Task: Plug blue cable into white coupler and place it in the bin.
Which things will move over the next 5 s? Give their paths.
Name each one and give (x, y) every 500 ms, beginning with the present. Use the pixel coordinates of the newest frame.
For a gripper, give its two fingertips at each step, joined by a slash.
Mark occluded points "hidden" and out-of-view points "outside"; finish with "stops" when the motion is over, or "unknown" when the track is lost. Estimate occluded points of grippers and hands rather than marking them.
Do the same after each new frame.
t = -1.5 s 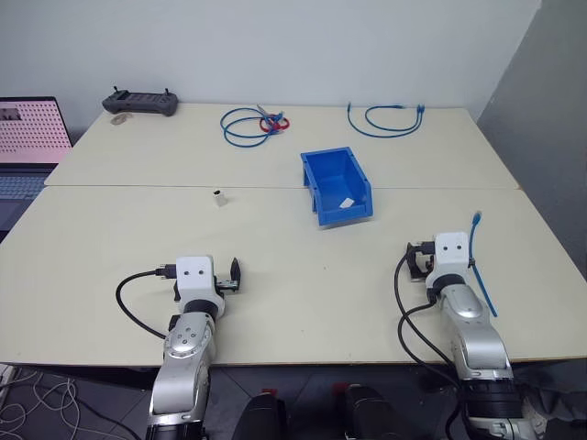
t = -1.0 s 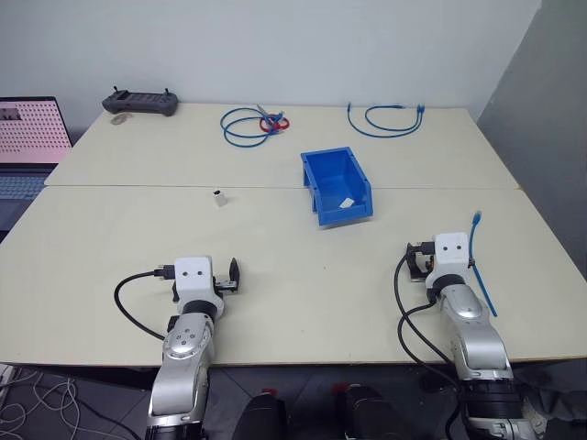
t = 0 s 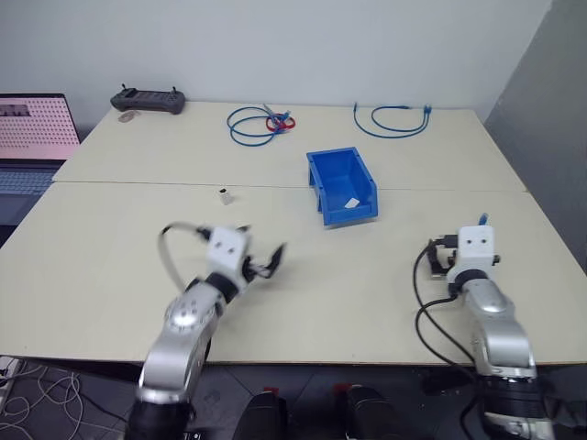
short blue network cable: (481, 266) (477, 263) (473, 261) (460, 253) (401, 263) (346, 284) (344, 284) (351, 285) (350, 285) (356, 258) (398, 243)
small white coupler: (225, 196) (220, 198) (215, 200) (211, 201) (211, 201) (221, 197) (219, 198) (228, 196) (227, 196) (226, 196) (221, 198)
left gripper: (249, 226)/(284, 243) (288, 227)/(314, 253) (327, 228)/(343, 263) (336, 240)/(349, 279) (267, 293)/(296, 326) (234, 313)/(270, 335) (263, 266)/(277, 302) (293, 267)/(289, 304) (296, 282)/(293, 296) (314, 272)/(316, 280) (351, 271)/(353, 276)
right gripper: (431, 239)/(477, 241) (441, 235)/(472, 235) (451, 231)/(468, 230) (438, 234)/(444, 231) (363, 263)/(364, 257) (319, 291)/(320, 276) (351, 293)/(358, 260) (374, 301)/(387, 271) (376, 291)/(390, 263) (360, 286)/(374, 262) (354, 258)/(358, 250)

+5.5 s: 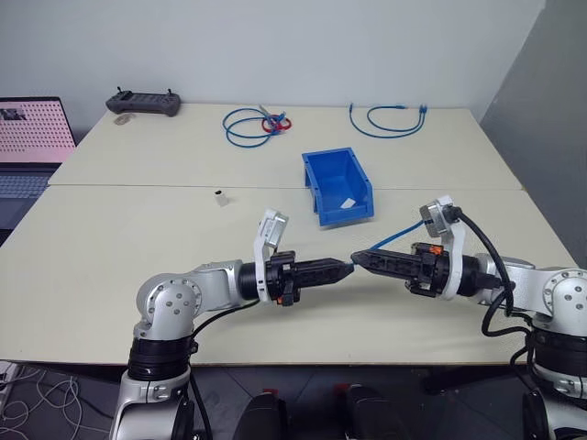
short blue network cable: (396, 236) (394, 229) (393, 231) (398, 221) (402, 214) (409, 212) (411, 212) (412, 213) (411, 212) (410, 213) (403, 213)
left gripper: (352, 265)/(354, 269) (351, 261)/(353, 265) (337, 278)/(344, 292) (254, 240)/(283, 245) (206, 209)/(247, 207) (212, 197)/(247, 194) (216, 191)/(235, 189) (223, 190)/(234, 189) (219, 191)/(236, 190) (222, 192)/(235, 191) (252, 212)/(260, 215)
right gripper: (351, 258)/(352, 254) (351, 257)/(353, 253) (349, 259)/(351, 256) (352, 249)/(354, 245) (355, 243)/(357, 239) (361, 242)/(363, 238) (362, 242)/(364, 238) (363, 243)/(365, 239) (362, 242)/(364, 239) (361, 242)/(363, 238) (355, 249)/(356, 244)

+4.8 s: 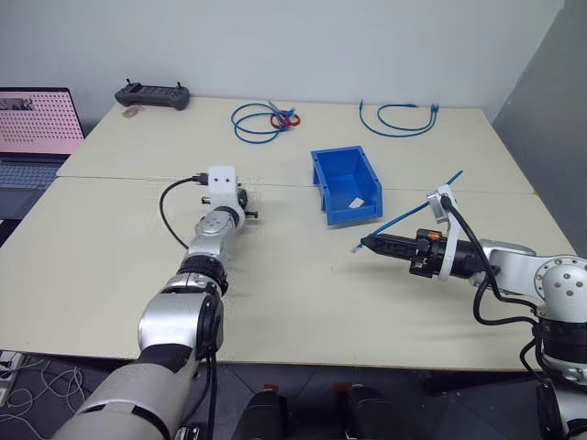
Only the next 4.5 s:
short blue network cable: (409, 214) (393, 212) (379, 213) (360, 219) (347, 223) (339, 224) (330, 226) (350, 218) (386, 161) (384, 144)
small white coupler: hidden hidden (316, 289) (315, 289) (313, 290) (311, 291) (310, 292) (320, 284) (336, 217) (336, 196)
left gripper: (233, 191)/(243, 192) (279, 243)/(284, 251) (316, 284)/(317, 297) (316, 285)/(317, 298) (314, 286)/(316, 299) (312, 287)/(314, 299) (310, 288)/(312, 300) (301, 278)/(308, 301) (279, 247)/(304, 269) (271, 231)/(306, 247)
right gripper: (360, 242)/(362, 238) (346, 260)/(348, 254) (331, 277)/(332, 269) (321, 283)/(322, 274) (315, 286)/(316, 277) (312, 288)/(313, 280) (308, 290)/(309, 282) (318, 278)/(320, 270) (340, 207)/(343, 200) (347, 168)/(354, 159)

